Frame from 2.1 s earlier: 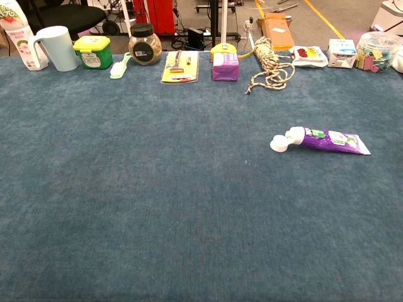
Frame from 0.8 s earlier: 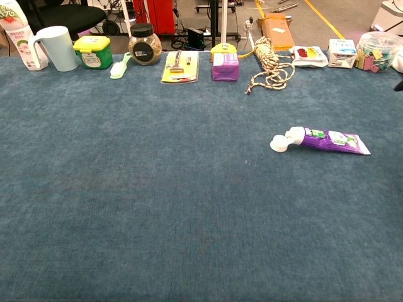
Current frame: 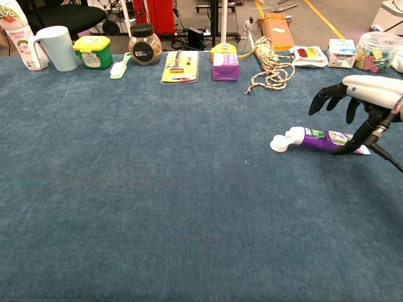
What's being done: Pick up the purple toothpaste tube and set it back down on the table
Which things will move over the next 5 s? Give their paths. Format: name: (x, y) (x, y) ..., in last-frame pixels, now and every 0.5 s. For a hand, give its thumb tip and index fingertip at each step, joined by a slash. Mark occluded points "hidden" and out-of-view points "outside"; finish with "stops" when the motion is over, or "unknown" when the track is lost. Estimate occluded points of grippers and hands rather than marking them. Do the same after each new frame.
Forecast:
purple toothpaste tube: (324, 140) (324, 140) (324, 141) (324, 141) (324, 139) (327, 130) (335, 111) (334, 106) (326, 104) (318, 99) (310, 96)
left robot hand: outside outside outside outside outside outside outside outside outside (45, 61)/(79, 32) (117, 44)/(146, 38)
right robot hand: (332, 153)/(310, 113) (325, 155)/(308, 122) (321, 154)/(309, 129) (318, 151)/(310, 129) (317, 149)/(311, 128) (318, 139)/(317, 115) (323, 121)/(327, 91) (322, 117)/(326, 89) (318, 118)/(317, 87) (312, 112)/(311, 84) (303, 110)/(303, 81)

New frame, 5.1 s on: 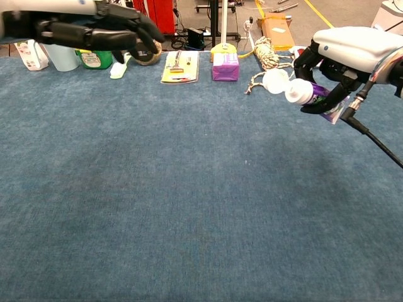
purple toothpaste tube: (308, 96) (308, 95) (311, 95) (310, 96) (308, 95) (311, 95) (311, 96) (310, 102) (306, 108) (291, 106) (283, 98)
left robot hand: (135, 40)/(163, 40) (198, 43)/(221, 39) (222, 58)/(238, 55) (236, 60)/(245, 63) (250, 62)/(257, 64) (266, 65)/(270, 66) (275, 73)/(280, 73) (269, 57)/(276, 47) (266, 39)/(274, 22) (297, 38)/(290, 31) (326, 42)/(309, 35)
right robot hand: (302, 109)/(301, 80) (300, 109)/(301, 79) (303, 109)/(305, 78) (301, 111)/(304, 80) (298, 109)/(301, 78) (300, 109)/(305, 78) (300, 108)/(304, 77) (298, 112)/(302, 80) (292, 117)/(297, 83) (276, 112)/(284, 79) (264, 101)/(279, 72)

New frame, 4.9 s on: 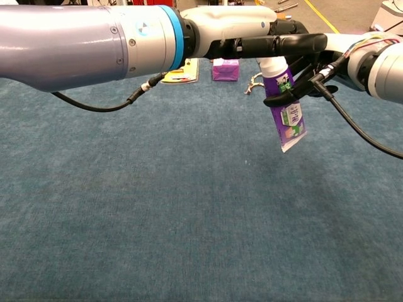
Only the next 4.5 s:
purple toothpaste tube: (283, 98) (282, 98) (281, 97) (282, 94) (304, 107) (335, 124) (341, 139) (327, 151) stops
left robot hand: (326, 42)/(309, 36) (330, 43)/(312, 32) (334, 40)/(314, 27) (335, 35)/(314, 24) outside outside outside (59, 4)/(73, 0) outside outside
right robot hand: (264, 102)/(279, 73) (263, 96)/(279, 70) (261, 91)/(278, 66) (262, 86)/(278, 62) (284, 106)/(297, 76) (317, 128)/(317, 97) (337, 139)/(320, 102) (352, 133)/(323, 93) (387, 101)/(372, 74) outside

